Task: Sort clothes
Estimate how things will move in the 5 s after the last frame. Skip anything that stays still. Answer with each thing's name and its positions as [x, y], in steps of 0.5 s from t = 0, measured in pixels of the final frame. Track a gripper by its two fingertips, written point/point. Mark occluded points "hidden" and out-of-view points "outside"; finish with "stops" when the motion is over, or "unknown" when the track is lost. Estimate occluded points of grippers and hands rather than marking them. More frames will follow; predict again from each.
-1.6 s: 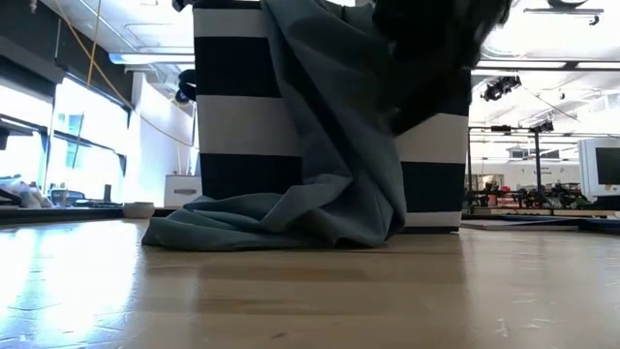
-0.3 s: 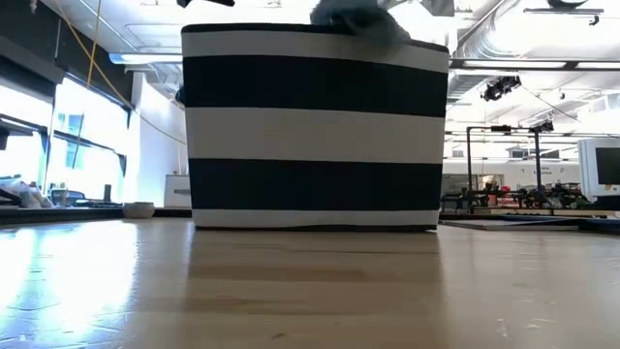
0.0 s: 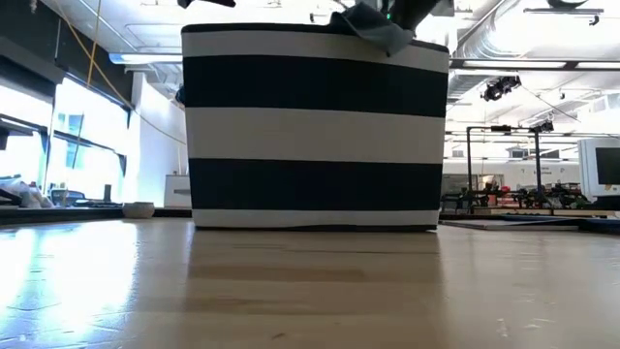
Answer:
striped fabric bin: [316, 127] [316, 127] [317, 127] [320, 128] [320, 128] [318, 130] [316, 133] [316, 133] [322, 133] [336, 134] [336, 134]
robot's left gripper: [233, 8]/outside [233, 9]/outside [234, 10]/[238, 1] [238, 24]/[243, 15] [217, 78]/[224, 75] [226, 100]/[231, 101] [220, 60]/[227, 56] [187, 81]/[193, 78] [194, 113]/[200, 107] [205, 49]/[212, 40] outside
robot's right gripper: [342, 105]/[344, 106] [341, 33]/[350, 46] [326, 105]/[337, 118] [331, 126]/[344, 134] [376, 59]/[391, 66] [418, 124]/[435, 125] [394, 61]/[411, 67] [367, 115]/[382, 121] [371, 140]/[384, 142] [366, 11]/[376, 21] outside

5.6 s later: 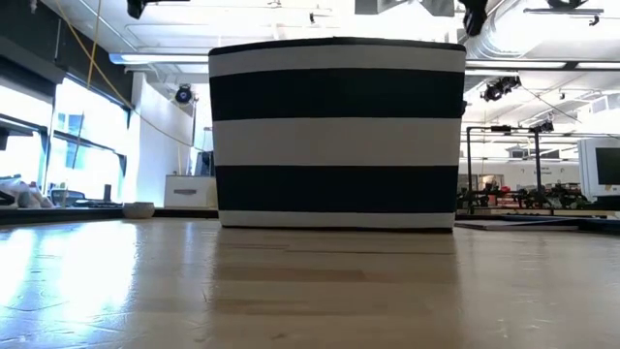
robot's left gripper: [191, 2]/outside [190, 4]/outside [190, 4]/outside [190, 4]/outside [191, 4]/outside [191, 4]/outside [191, 4]/outside outside [175, 26]/[166, 9] [169, 92]/[148, 76] [169, 91]/[150, 87]
robot's right gripper: outside/[421, 3] [428, 46]/[423, 70] outside/[455, 22] [491, 30]/[479, 44] [481, 57]/[471, 67] [483, 96]/[470, 102] [483, 107]/[469, 112] stops

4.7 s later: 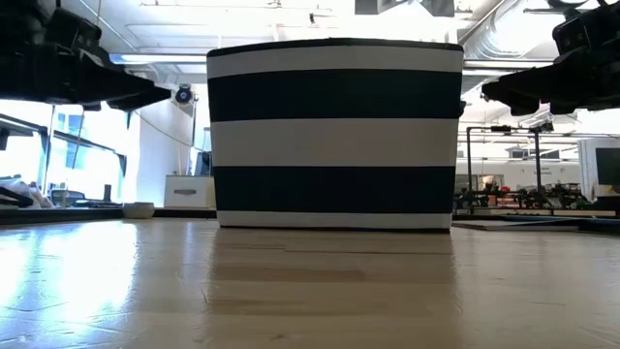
robot's left gripper: [170, 94]/[152, 86] [169, 90]/[148, 85] [168, 91]/[147, 83] [168, 91]/[148, 83] [168, 90]/[146, 82] [164, 84]/[134, 75] stops

